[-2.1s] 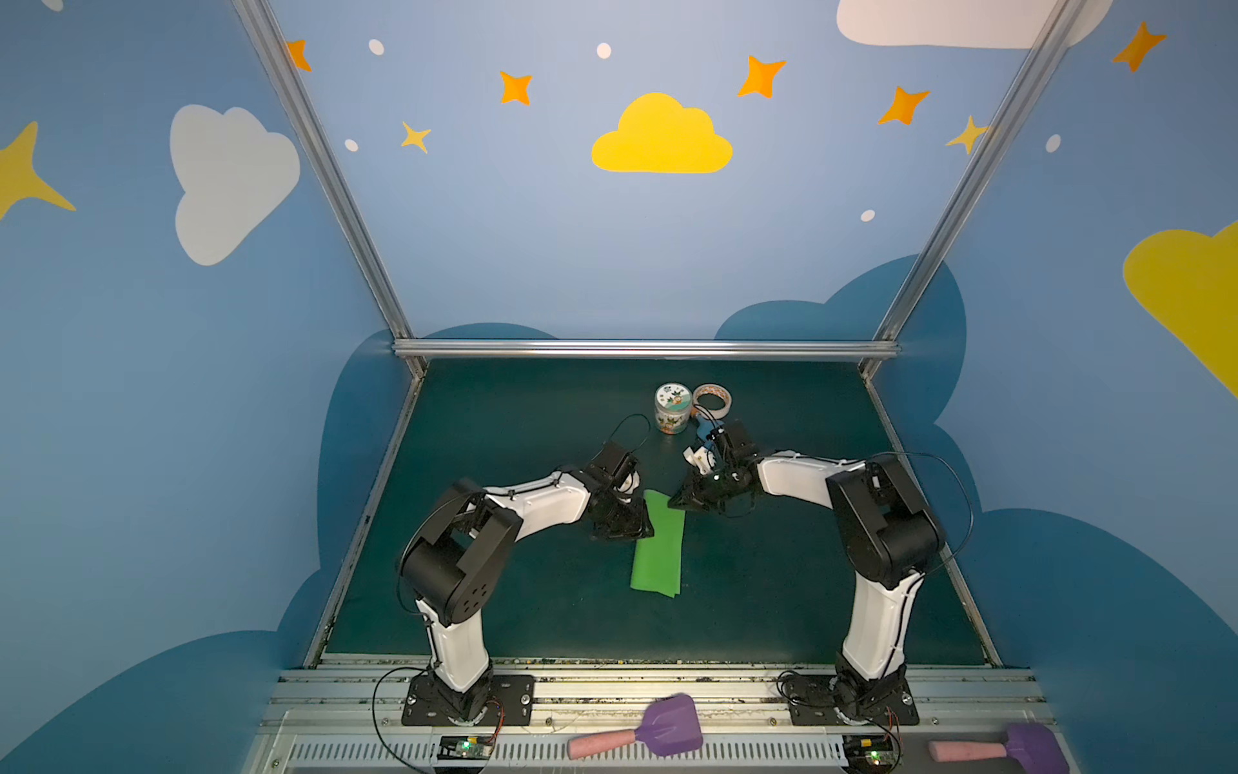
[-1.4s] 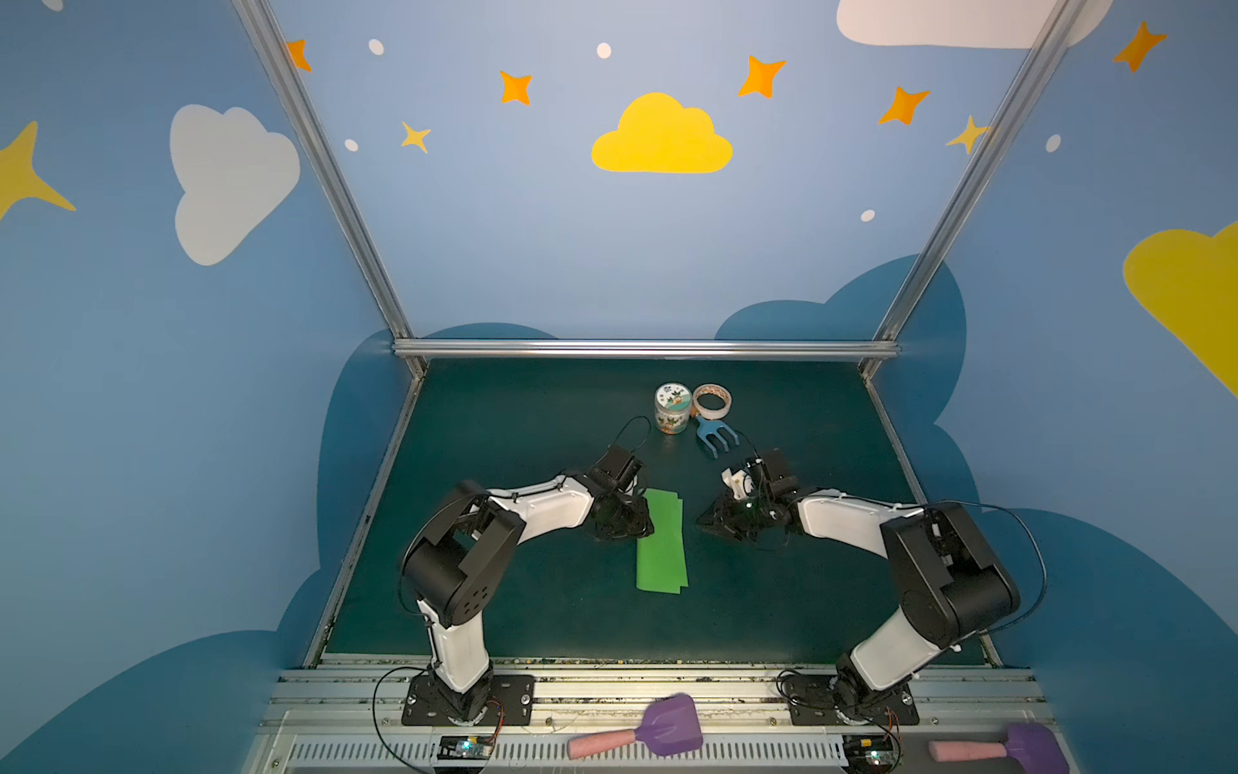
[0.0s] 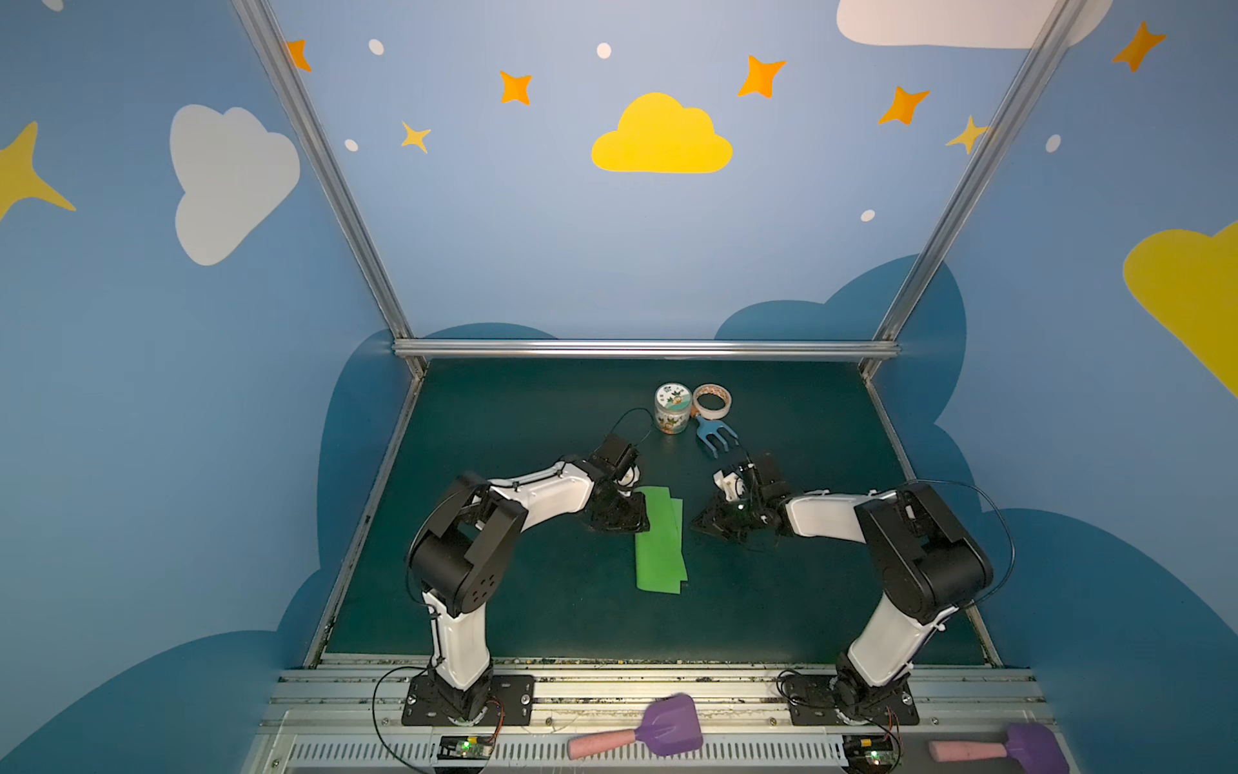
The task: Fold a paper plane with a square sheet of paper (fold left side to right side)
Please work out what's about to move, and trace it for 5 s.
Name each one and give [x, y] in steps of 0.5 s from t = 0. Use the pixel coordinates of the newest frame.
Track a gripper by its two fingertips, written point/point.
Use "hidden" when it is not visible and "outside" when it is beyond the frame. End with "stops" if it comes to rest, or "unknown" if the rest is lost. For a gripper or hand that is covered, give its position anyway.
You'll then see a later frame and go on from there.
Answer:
right gripper: [694, 521]/[698, 526] [691, 519]/[694, 524] [689, 519]/[693, 524] [688, 517]/[692, 522] [687, 514]/[691, 520] [684, 514]/[688, 520] [670, 523]/[674, 529] stops

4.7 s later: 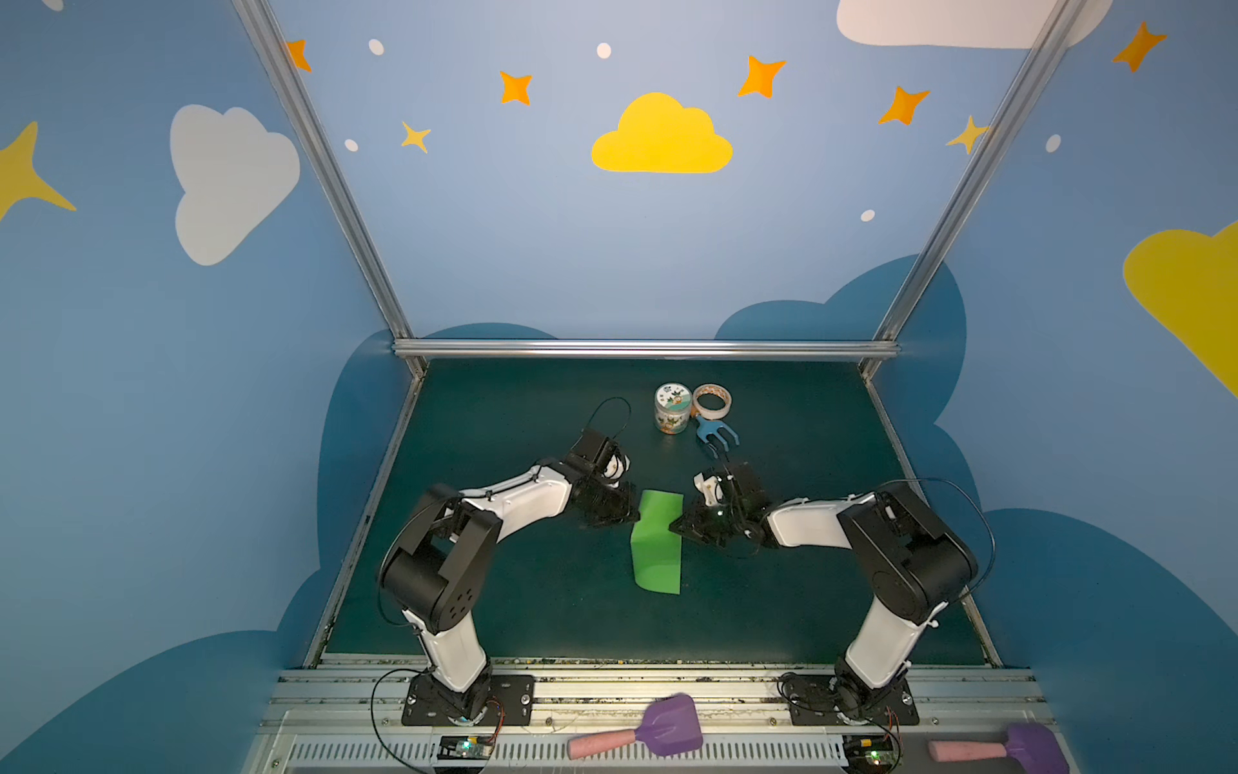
left gripper: [640, 515]/[636, 521] [632, 516]/[628, 521] [626, 515]/[622, 519] [629, 505]/[626, 510] [636, 501]/[632, 507] [653, 521]/[649, 526] [650, 539]/[645, 545] [633, 556]/[628, 563] [630, 572]/[625, 579] [636, 572]/[633, 579] [650, 503]/[646, 509]

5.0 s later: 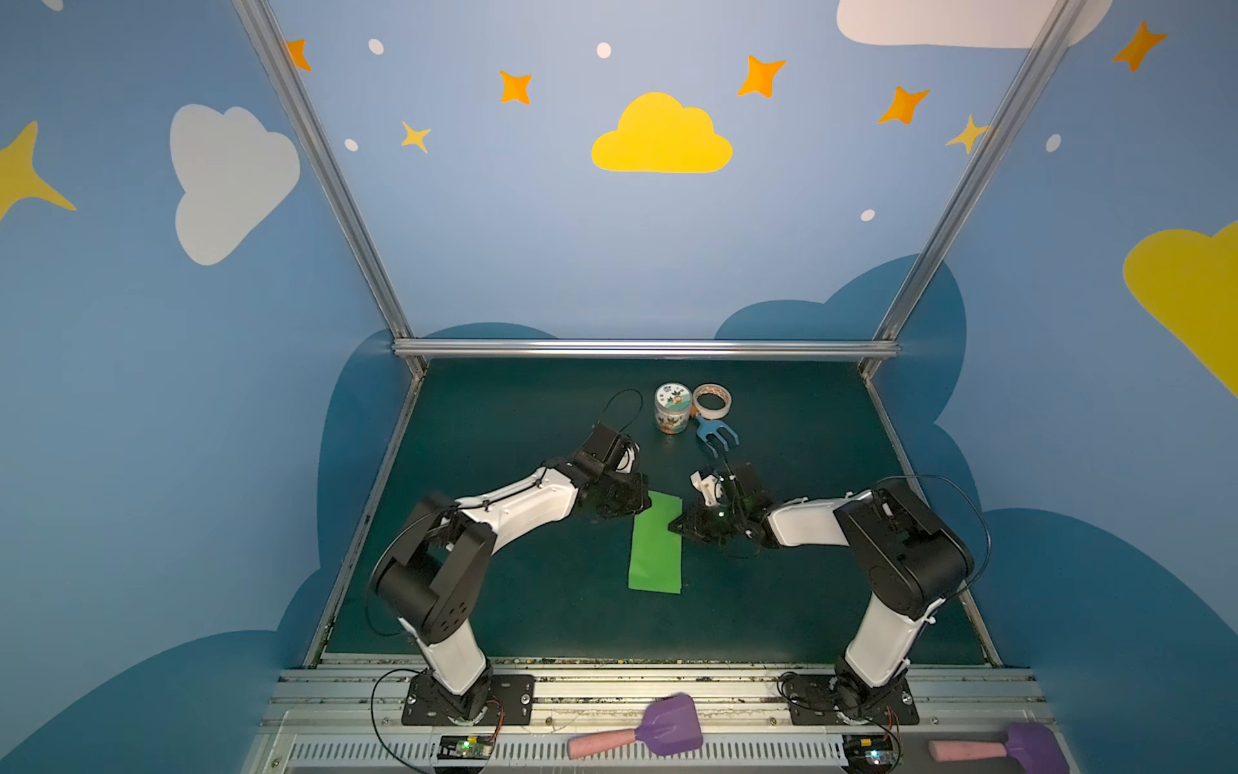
right gripper: [667, 524]/[671, 530] [667, 524]/[671, 530] [667, 524]/[671, 530] [667, 524]/[671, 530] [667, 524]/[671, 530] [668, 524]/[672, 530] [672, 524]/[675, 529] [675, 523]/[679, 529] [665, 522]/[669, 527] [647, 513]/[651, 519] [645, 509]/[649, 515]

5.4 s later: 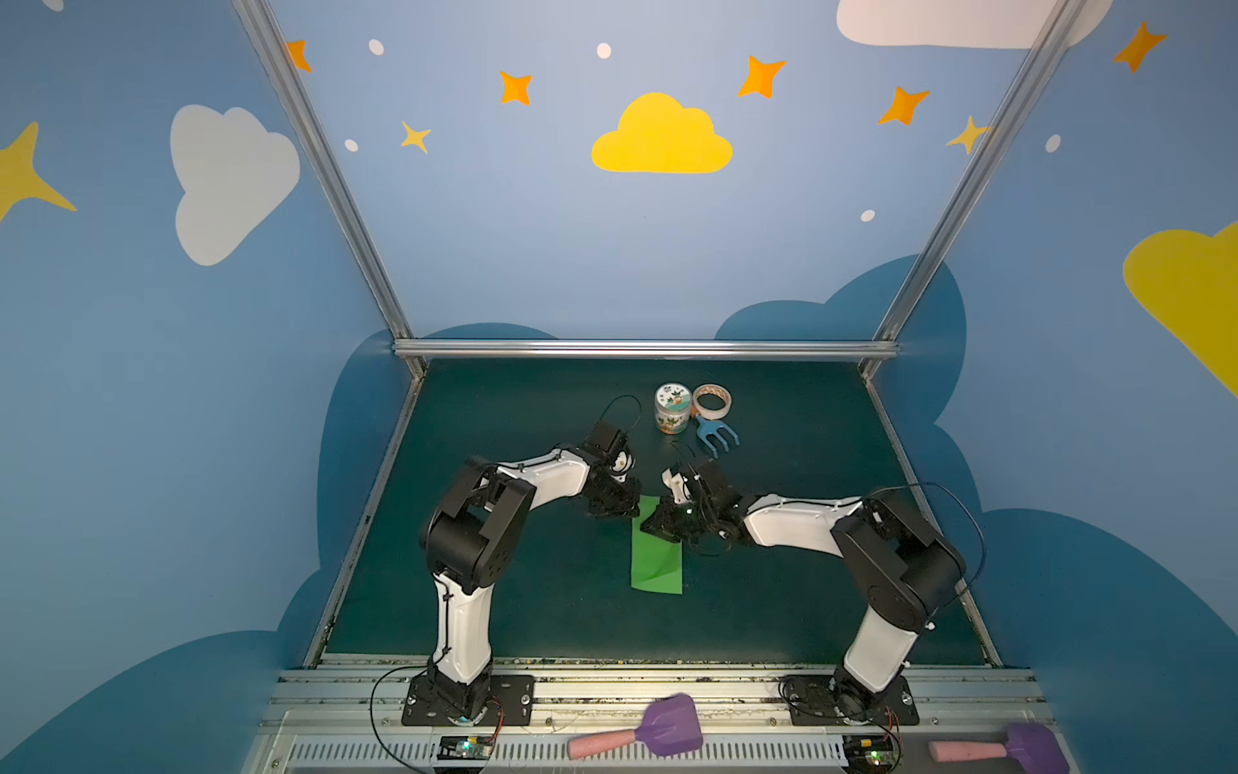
right gripper: [640, 524]/[644, 530] [633, 526]/[637, 532] [629, 529]/[633, 535] [629, 536]/[632, 542] [627, 551]/[631, 557] [627, 573]/[631, 579] [649, 599]/[653, 604] [653, 572]/[657, 578] [642, 561]/[646, 567] stops

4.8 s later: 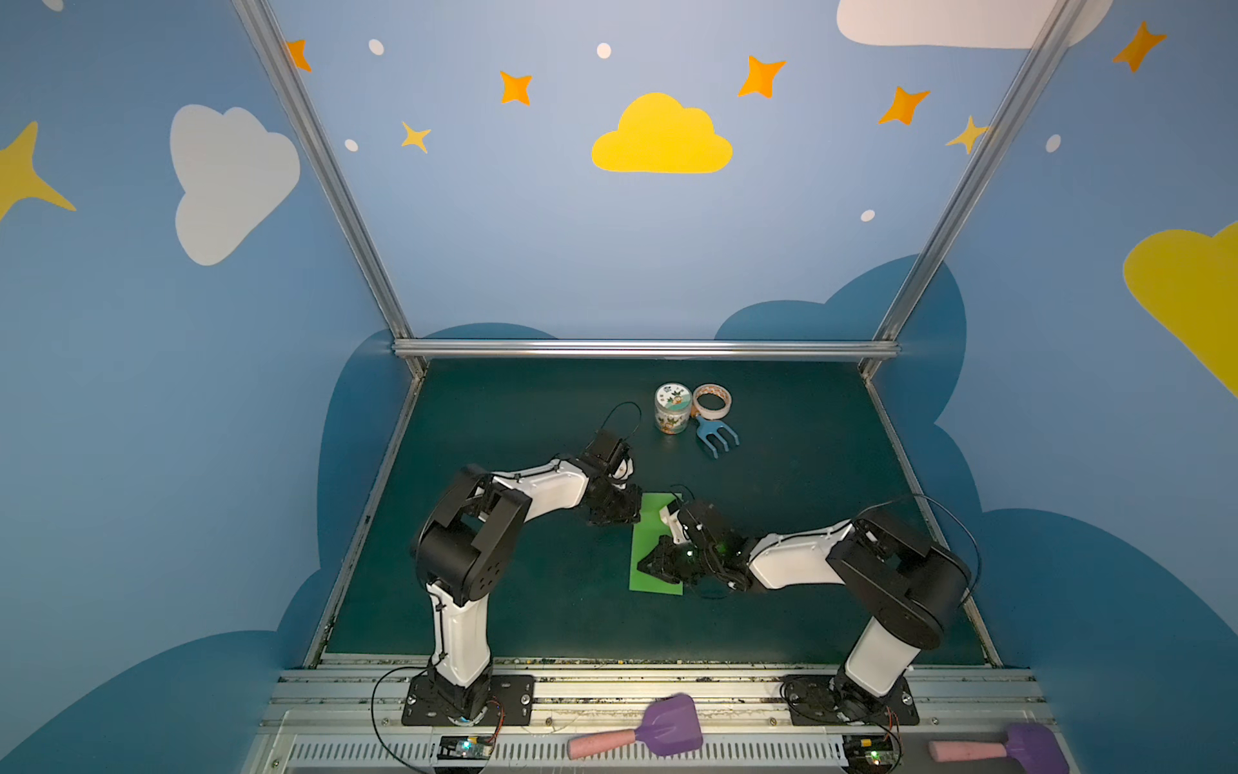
left gripper: [640, 517]/[636, 522] [642, 507]/[638, 513] [633, 488]/[629, 493] [623, 468]/[619, 474] [632, 493]/[629, 499] [642, 532]/[638, 538] [642, 525]/[638, 529] stops
right gripper: [636, 563]/[640, 569] [636, 563]/[640, 569] [636, 563]/[640, 569] [636, 563]/[640, 569] [640, 565]/[644, 571] [667, 548]/[671, 553] [674, 565]/[678, 571] [678, 579]/[682, 584] [672, 579]/[675, 584] [665, 579]/[669, 584] [662, 569]/[665, 575]

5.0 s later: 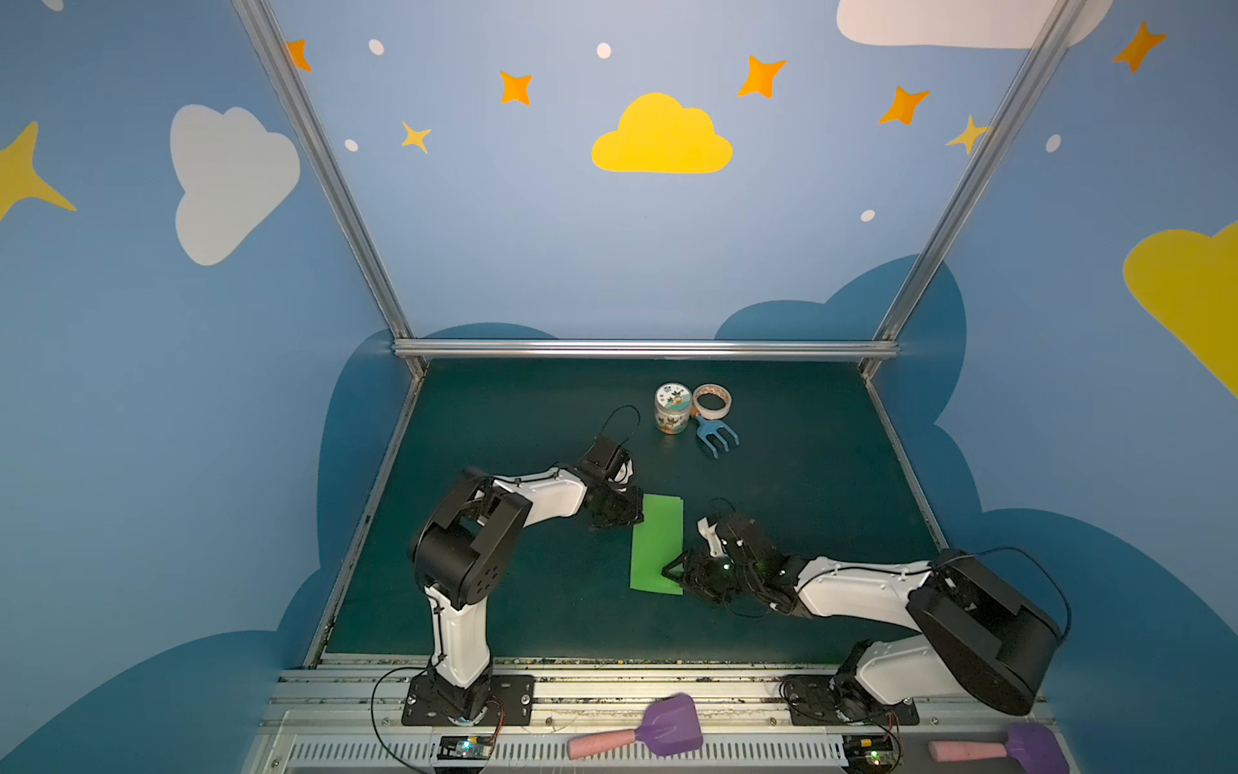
left gripper: [642, 519]/[638, 522] [642, 519]/[638, 522] [642, 519]/[638, 522] [642, 519]/[638, 522] [642, 519]/[638, 522] [642, 519]/[638, 522] [642, 519]/[638, 522] [641, 530]/[637, 534] [640, 544]/[636, 549] [642, 559]/[638, 565] [662, 579]/[658, 584]
right gripper: [662, 569]/[665, 575] [660, 551]/[663, 557] [669, 571]/[673, 577] [669, 576]/[673, 581] [669, 580]/[673, 586] [664, 573]/[668, 579] [656, 558]/[659, 564] [662, 562]/[666, 568] [673, 571]/[676, 577] [681, 579]/[685, 584] [687, 573]/[691, 579]

